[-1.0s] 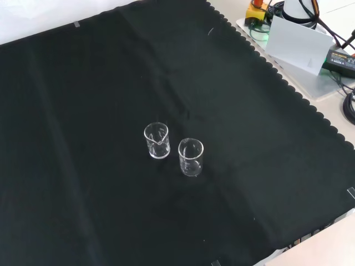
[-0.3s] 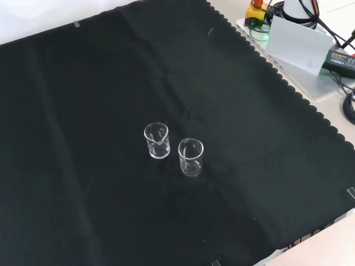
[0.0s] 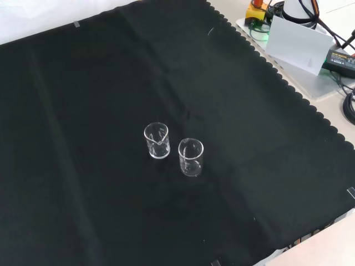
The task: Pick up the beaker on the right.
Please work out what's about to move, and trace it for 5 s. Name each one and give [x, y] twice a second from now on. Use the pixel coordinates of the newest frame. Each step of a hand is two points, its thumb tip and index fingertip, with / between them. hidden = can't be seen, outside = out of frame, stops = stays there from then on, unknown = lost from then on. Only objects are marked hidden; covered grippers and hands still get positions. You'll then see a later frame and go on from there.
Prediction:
white five-fingered robot hand: outside outside outside [159, 24]/[127, 20] [156, 50]/[121, 45] [154, 63]/[116, 59] [156, 93]/[119, 94] [163, 104]/[125, 109] [171, 109]/[131, 117] [174, 117]/[134, 127] [174, 123]/[135, 134]

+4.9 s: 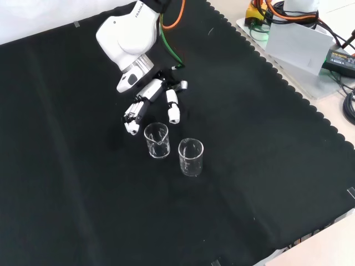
clear glass beaker: [158, 141] [158, 141] [158, 141] [158, 141] [158, 141] [159, 141] [159, 141] [160, 140] [155, 134] [154, 121] [163, 112]
white five-fingered robot hand: [174, 122]/[135, 133] [175, 126]/[136, 137] [176, 129]/[136, 139] [175, 134]/[136, 144] [175, 138]/[135, 148] [175, 140]/[137, 150] [174, 140]/[141, 149] [175, 141]/[147, 149] [170, 135]/[144, 142] [170, 123]/[141, 130] [180, 115]/[151, 121]

